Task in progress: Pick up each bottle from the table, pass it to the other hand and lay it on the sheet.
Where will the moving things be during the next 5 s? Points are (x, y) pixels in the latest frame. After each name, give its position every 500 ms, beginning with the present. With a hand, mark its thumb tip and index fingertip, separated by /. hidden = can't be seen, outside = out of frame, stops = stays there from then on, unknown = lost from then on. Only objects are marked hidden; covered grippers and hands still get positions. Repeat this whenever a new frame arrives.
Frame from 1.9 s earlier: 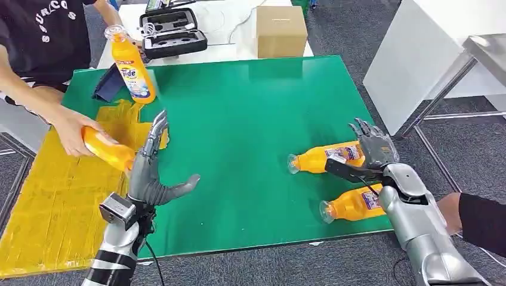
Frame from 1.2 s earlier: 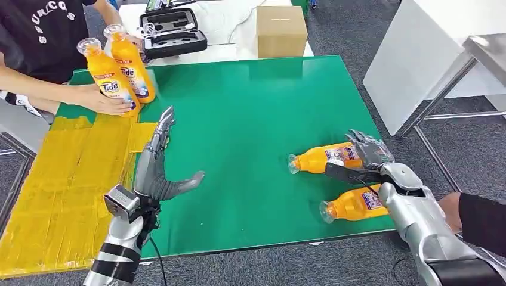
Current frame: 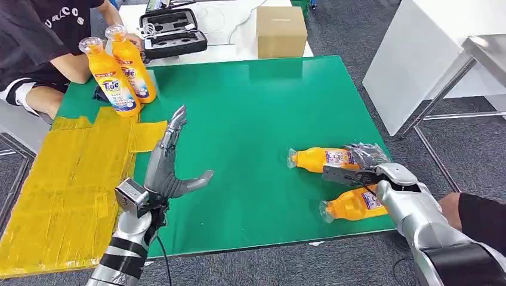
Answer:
orange detergent bottle: (335, 159) (323, 146) (316, 119) (321, 109) (275, 113) (246, 119) (231, 137) (216, 142) (200, 140) (175, 133) (133, 132)
left robot hand: (212, 171)/(184, 107) (213, 172)/(185, 107) (213, 171)/(185, 109) (223, 171)/(202, 113) (240, 169)/(225, 109) (246, 158)/(227, 103) (240, 156)/(224, 117) (230, 151)/(213, 120) (217, 144)/(199, 117) (197, 137)/(177, 109) (154, 143)/(144, 104)
right robot hand: (346, 171)/(345, 147) (334, 164)/(337, 132) (324, 141)/(335, 107) (307, 137)/(337, 115) (266, 142)/(290, 119) (240, 152)/(259, 122) (224, 165)/(244, 140) (219, 169)/(240, 141) (223, 168)/(242, 132) (234, 165)/(250, 123) (246, 167)/(266, 116)

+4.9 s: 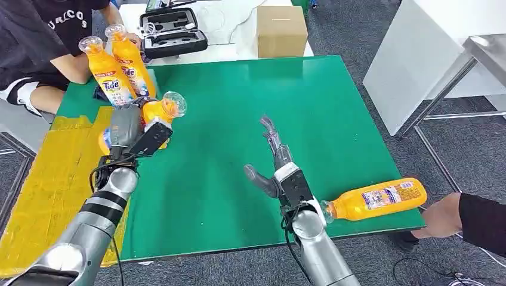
orange detergent bottle: (141, 126) (102, 155) (111, 159) (119, 163) (121, 164) (119, 167) stops
left robot hand: (161, 137)/(149, 98) (126, 164)/(125, 130) (137, 166)/(132, 129) (148, 168)/(139, 127) (150, 170)/(142, 128) (154, 169)/(147, 134) (159, 166)/(151, 134) (160, 159)/(148, 116) (162, 163)/(145, 114) (165, 174)/(144, 128) (168, 186)/(143, 141)
right robot hand: (246, 167)/(263, 118) (247, 167)/(276, 110) (243, 165)/(272, 107) (240, 163)/(267, 104) (238, 164)/(265, 104) (238, 164)/(264, 105) (238, 166)/(265, 108) (241, 168)/(268, 113) (258, 181)/(279, 128) (283, 202)/(295, 151) (308, 222)/(311, 174)
middle human hand: (140, 37)/(142, 47) (140, 37)/(142, 47) (138, 37)/(140, 46) (136, 36)/(138, 44) (135, 36)/(137, 44) (135, 36)/(136, 44) (134, 36)/(136, 44) (134, 36)/(136, 44) (110, 42)/(113, 50) (71, 52)/(75, 60) (31, 62)/(36, 70)

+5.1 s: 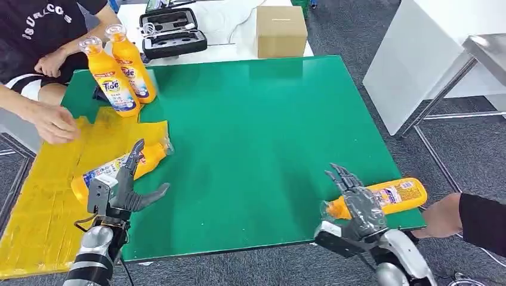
orange detergent bottle: (119, 169) (103, 164) (60, 107) (77, 93) (81, 88) stops
orange detergent bottle: (376, 200) (376, 200) (376, 200) (376, 200) (376, 200) (388, 202) (391, 202) (341, 165) (304, 135) (269, 138) (235, 148)
left robot hand: (168, 185)/(143, 141) (183, 182)/(160, 133) (187, 180)/(166, 130) (192, 181)/(172, 130) (195, 181)/(174, 130) (194, 183)/(175, 132) (193, 183)/(175, 133) (199, 184)/(180, 135) (212, 182)/(197, 128) (222, 176)/(209, 120) (231, 169)/(219, 113)
right robot hand: (325, 219)/(326, 171) (403, 233)/(400, 186) (417, 229)/(417, 186) (394, 221)/(396, 176) (380, 216)/(379, 175) (395, 216)/(395, 186) (401, 216)/(403, 187) (349, 183)/(352, 151) (299, 158)/(318, 130) (264, 164)/(285, 135) (233, 176)/(251, 146)
human hand on the left: (74, 121)/(78, 135) (111, 149)/(114, 167) (47, 95)/(70, 125) (68, 89)/(86, 107) (78, 61)/(88, 69) outside outside outside outside outside outside
middle human hand: (36, 66)/(43, 74) (43, 67)/(48, 77) (47, 70)/(52, 81) (48, 70)/(56, 80) outside outside outside outside outside outside outside

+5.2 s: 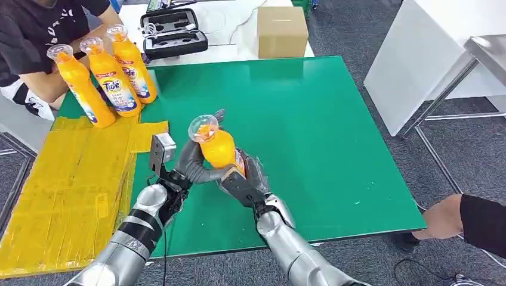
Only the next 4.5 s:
orange detergent bottle: (221, 152) (220, 153) (219, 156) (213, 160) (181, 158) (130, 153) (91, 149) (102, 154) (112, 158) (111, 169)
left robot hand: (235, 167)/(223, 110) (236, 168)/(227, 123) (235, 168)/(228, 135) (230, 169)/(216, 138) (202, 166)/(190, 136) (157, 161)/(154, 130) (123, 159)/(126, 127) (136, 165)/(133, 134) (148, 171)/(139, 141) (149, 175)/(142, 141)
right robot hand: (221, 181)/(237, 150) (219, 182)/(238, 153) (218, 183)/(239, 152) (219, 183)/(245, 140) (227, 182)/(258, 133) (240, 179)/(274, 128) (249, 176)/(287, 125) (247, 177)/(283, 127) (245, 179)/(279, 128) (245, 179)/(279, 128)

